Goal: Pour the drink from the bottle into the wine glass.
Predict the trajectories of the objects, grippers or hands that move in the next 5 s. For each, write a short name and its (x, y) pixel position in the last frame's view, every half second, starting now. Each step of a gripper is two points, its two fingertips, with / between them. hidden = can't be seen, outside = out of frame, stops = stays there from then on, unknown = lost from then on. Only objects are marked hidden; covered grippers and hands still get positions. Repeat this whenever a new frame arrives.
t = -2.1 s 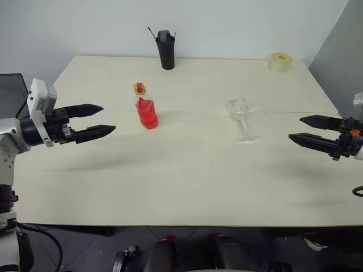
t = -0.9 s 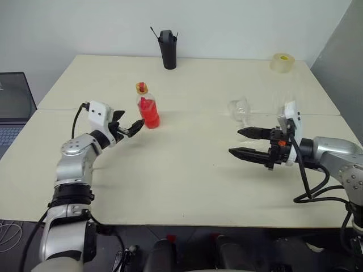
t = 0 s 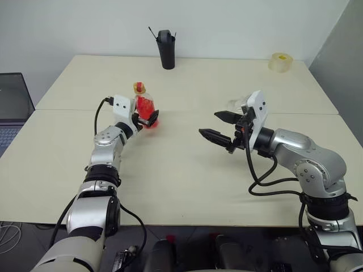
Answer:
plastic bottle of red drink: (147, 108) (149, 108) (158, 108) (176, 117) (190, 129) (202, 139) (206, 141) (204, 143) (204, 139) (205, 137) (206, 136)
yellow and red bottle cap: (141, 88) (143, 88) (152, 88) (173, 97) (188, 107) (202, 117) (208, 119) (205, 121) (206, 118) (206, 115) (207, 114)
left gripper: (138, 104)/(158, 110) (142, 102)/(162, 106) (149, 103)/(168, 107) (171, 113)/(188, 121) (189, 123)/(202, 134) (204, 133)/(213, 146) (206, 135)/(217, 148) (204, 138)/(214, 150) (204, 134)/(214, 145) (204, 131)/(215, 141) (206, 131)/(217, 140)
right gripper: (214, 114)/(199, 130) (214, 113)/(199, 129) (218, 109)/(202, 128) (215, 109)/(201, 127) (208, 109)/(197, 122) (203, 109)/(195, 118) (205, 111)/(203, 123) (212, 74)/(211, 99) (220, 88)/(200, 108) (218, 99)/(198, 113) (213, 106)/(200, 110)

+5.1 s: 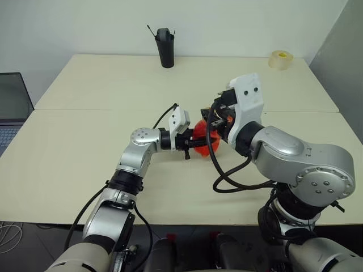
plastic bottle of red drink: (206, 136) (208, 138) (209, 140) (212, 142) (215, 144) stops
yellow and red bottle cap: (208, 114) (210, 116) (213, 119) (215, 122) (219, 124) stops
left gripper: (206, 130)/(217, 139) (207, 132)/(218, 142) (208, 134)/(219, 144) (211, 137)/(222, 148) (215, 140)/(225, 150) stops
right gripper: (212, 108)/(201, 110) (214, 108)/(206, 118) (218, 108)/(213, 129) (226, 106)/(212, 130) (223, 108)/(206, 129) (222, 108)/(209, 130) (230, 111)/(218, 135) (224, 110)/(212, 133) (222, 106)/(209, 126) (255, 116)/(242, 136) (220, 109)/(208, 132)

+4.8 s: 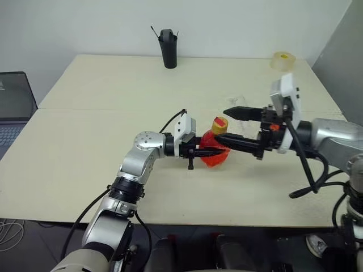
plastic bottle of red drink: (216, 144) (217, 144) (215, 146) (212, 144) (160, 115) (117, 112) (103, 120) stops
yellow and red bottle cap: (220, 124) (222, 124) (216, 138) (195, 245) hidden hidden hidden hidden hidden hidden hidden
left gripper: (216, 140)/(226, 151) (216, 140)/(226, 151) (215, 141)/(225, 151) (212, 139)/(222, 150) (152, 110)/(168, 114) (107, 108)/(124, 109) (89, 116)/(110, 116) (95, 119)/(121, 121) (121, 127)/(144, 135) (147, 135)/(167, 148) (188, 136)/(203, 157)
right gripper: (223, 112)/(214, 137) (214, 105)/(200, 124) (243, 114)/(230, 133) (243, 117)/(229, 135) (213, 123)/(197, 141) (201, 125)/(183, 140) (192, 123)/(175, 139) (197, 121)/(182, 136) (214, 115)/(204, 125) (232, 109)/(226, 113) (249, 106)/(245, 110)

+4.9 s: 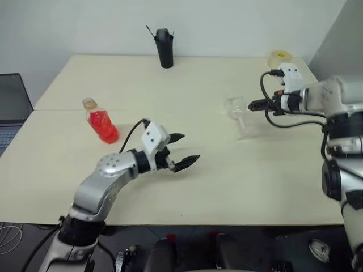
clear wine glass: (241, 117) (241, 117) (241, 117) (236, 116) (237, 130) (238, 145) (235, 147) (236, 147) (238, 147) (201, 101) (176, 109)
left gripper: (185, 135)/(200, 155) (198, 141)/(212, 162) (190, 150)/(207, 170) (185, 145)/(204, 165) (191, 142)/(207, 163) (197, 138)/(211, 160) (198, 139)/(211, 161) (197, 140)/(211, 162) (197, 141)/(210, 163) (161, 134)/(176, 153) (135, 130)/(154, 146)
right gripper: (251, 104)/(248, 107) (241, 114)/(234, 121) (240, 120)/(231, 129) (240, 118)/(235, 123) (244, 135)/(239, 140) (248, 152)/(243, 158) (247, 154)/(241, 160) (246, 153)/(240, 160) (246, 152)/(242, 156) (210, 111)/(205, 116) (181, 121)/(176, 123)

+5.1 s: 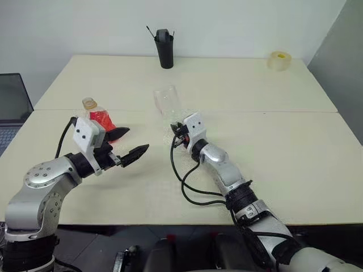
plastic bottle of red drink: (103, 121) (103, 121) (103, 121) (103, 121) (103, 121) (103, 121) (103, 121) (103, 121) (108, 118) (126, 95) (148, 72)
clear wine glass: (171, 110) (170, 122) (171, 127) (162, 133) (162, 132) (167, 133) stops
left gripper: (130, 129)/(149, 144) (132, 124)/(151, 141) (132, 128)/(150, 143) (127, 138)/(145, 153) (121, 141)/(139, 156) (100, 150)/(123, 159) (77, 133)/(105, 135) (91, 120)/(118, 123) (97, 112)/(117, 113) (118, 86)/(135, 91) (145, 68)/(160, 68)
right gripper: (175, 123)/(171, 125) (173, 133)/(168, 135) (173, 137)/(168, 139) (166, 145)/(159, 149) (172, 146)/(160, 160) (190, 139)/(179, 159) (208, 95)/(199, 121) (205, 97)/(196, 126) (217, 98)/(207, 125) (235, 111)/(222, 137) (243, 127)/(227, 153)

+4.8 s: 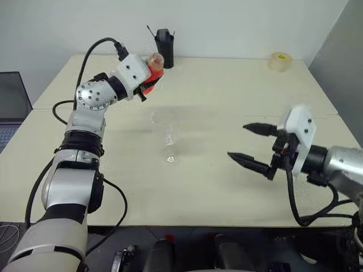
plastic bottle of red drink: (150, 75) (145, 67) (144, 74) (143, 81) (143, 82) (141, 81) (139, 79) (137, 76) (140, 76) (134, 82) (112, 106)
left gripper: (145, 66)/(161, 78) (146, 70)/(159, 54) (145, 78)/(158, 62) (145, 85)/(158, 69) (146, 87)/(158, 72) (145, 86)/(157, 71) (144, 84)/(155, 69) (142, 83)/(153, 66) (143, 81)/(155, 65) (131, 79)/(147, 73) (103, 97)/(121, 98)
right gripper: (243, 126)/(227, 153) (244, 129)/(227, 154) (241, 127)/(225, 152) (238, 125)/(222, 151) (237, 124)/(222, 149) (236, 124)/(221, 149) (235, 124)/(220, 149) (233, 125)/(218, 150) (227, 115)/(212, 142) (220, 108)/(205, 137) (210, 109)/(199, 140)

